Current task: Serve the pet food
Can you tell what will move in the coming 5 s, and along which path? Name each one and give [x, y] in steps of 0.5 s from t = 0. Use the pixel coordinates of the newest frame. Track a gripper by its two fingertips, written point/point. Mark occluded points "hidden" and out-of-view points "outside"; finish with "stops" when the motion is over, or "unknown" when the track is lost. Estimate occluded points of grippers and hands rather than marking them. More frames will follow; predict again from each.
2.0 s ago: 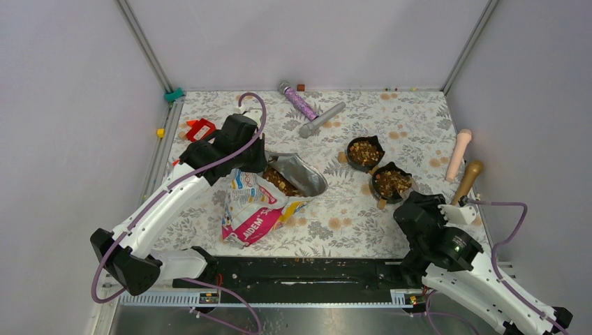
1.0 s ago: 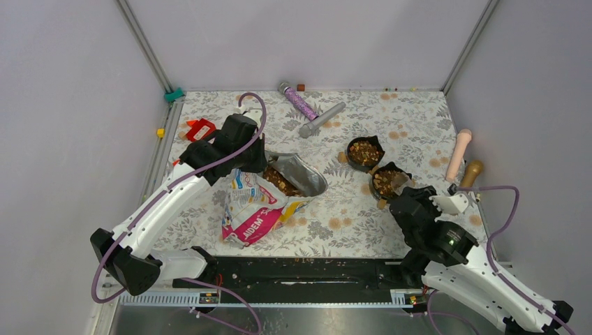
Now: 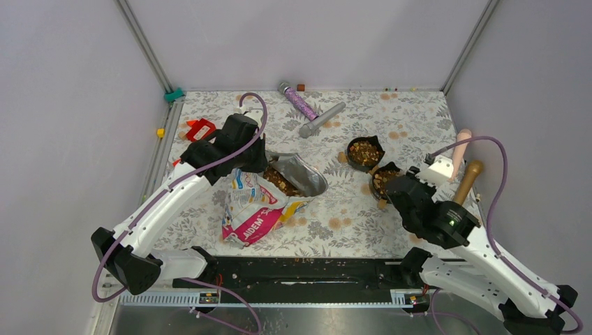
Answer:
clear plastic scoop: [400, 185] [409, 183] [400, 181] [398, 178] [369, 179] [321, 184] [309, 176] [293, 182] [292, 184] [299, 179] [304, 181]
robot's right gripper: [401, 181]/[408, 184] [407, 181]/[414, 184] [401, 178]/[408, 181] [395, 181]/[402, 183] [390, 175]/[395, 177] [333, 178]/[338, 178] [317, 175]/[324, 176] [296, 190]/[302, 191] [299, 180]/[303, 184] [319, 175]/[321, 179] [321, 179]/[323, 182]

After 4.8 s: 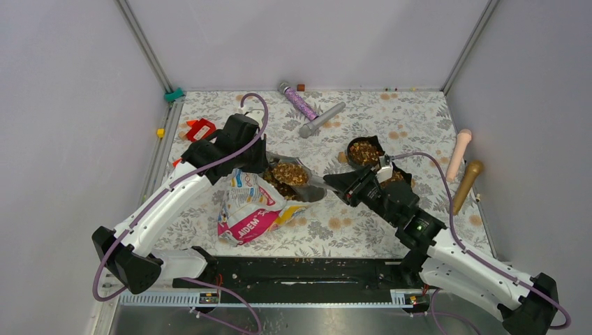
clear plastic scoop: [304, 179] [304, 186] [312, 184] [305, 182] [319, 175] [333, 168] [348, 161] [368, 168] [382, 171] [394, 175] [403, 186]
robot's right gripper: [325, 176]/[326, 180] [322, 181]/[325, 184] [333, 183]/[334, 186] [328, 182]/[327, 185] [331, 180]/[329, 183] [342, 176]/[339, 179] [370, 171]/[366, 173] [385, 175]/[384, 178] [396, 180]/[397, 184] [403, 182]/[404, 187] [412, 192]/[413, 197]

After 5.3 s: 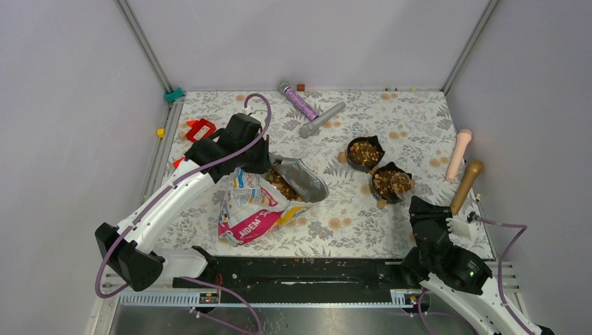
robot's right gripper: [415, 196]/[416, 201] [415, 197]/[417, 202] [414, 196]/[416, 201] [412, 194]/[415, 200] [408, 191]/[412, 196] [406, 188]/[410, 193] [406, 184]/[409, 190] [408, 186]/[412, 191] [410, 189]/[415, 194] [406, 188]/[411, 193] [406, 184]/[412, 189]

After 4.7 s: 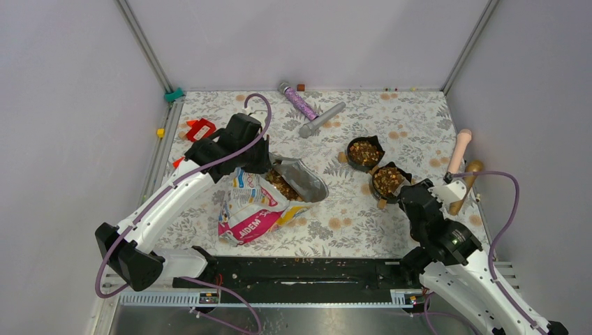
clear plastic scoop: [406, 191] [410, 186] [410, 184] [410, 184] [411, 185] [388, 189] [354, 197] [349, 208] [352, 212] stops
robot's right gripper: [404, 187]/[410, 192] [410, 183]/[416, 188] [410, 182]/[417, 185] [405, 180]/[413, 182] [410, 183]/[417, 186] [400, 182]/[406, 185] [360, 196]/[364, 200] [353, 201]/[370, 213] [352, 187]/[376, 187] [307, 183]/[327, 175] [310, 192]/[310, 192]

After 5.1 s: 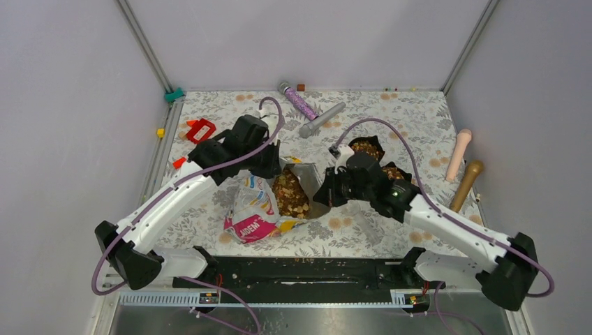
colorful pet food bag: [274, 202] [298, 221] [299, 208] [300, 205] [300, 204] [300, 204] [299, 205] [299, 206] [297, 207] [295, 209] [298, 212]
robot's left gripper: [281, 173]/[282, 173] [307, 187]/[308, 188] [297, 172]/[319, 190] [262, 199]/[283, 215] [289, 210]/[302, 221] [285, 212]/[285, 213] [276, 214]/[276, 215] [275, 215]/[276, 216] [274, 214]/[274, 215] [256, 206]/[257, 207] [262, 212]/[262, 212]
robot's right gripper: [314, 197]/[314, 197] [322, 200]/[322, 200] [328, 181]/[328, 181] [326, 179]/[326, 179] [326, 177]/[326, 177] [319, 162]/[340, 156] [350, 192]/[362, 158] [333, 172]/[331, 142] [328, 177]/[322, 158] [331, 173]/[331, 173] [344, 183]/[342, 170]

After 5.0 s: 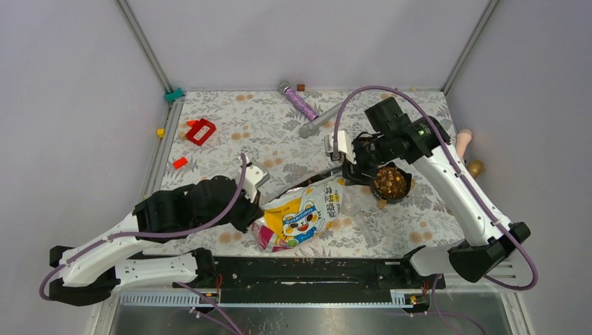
clear plastic scoop: [354, 212] [354, 212] [354, 212] [354, 212] [358, 212] [369, 211] [373, 210] stops
robot's left gripper: [263, 213]/[263, 213] [268, 222]/[268, 222] [264, 225]/[264, 225] [262, 228]/[262, 228] [254, 220]/[254, 220] [261, 200]/[262, 200] [259, 195]/[259, 196] [256, 197]/[256, 197] [255, 198]/[256, 198] [251, 199]/[251, 199] [257, 194]/[266, 202]
robot's right gripper: [346, 184]/[344, 167] [335, 191]/[329, 166] [333, 186]/[327, 158] [317, 185]/[309, 157] [325, 182]/[325, 182] [346, 184]/[346, 184] [341, 187]/[339, 175] [307, 196]/[300, 165] [272, 200]/[267, 171] [268, 191]/[268, 191] [278, 193]/[278, 193]

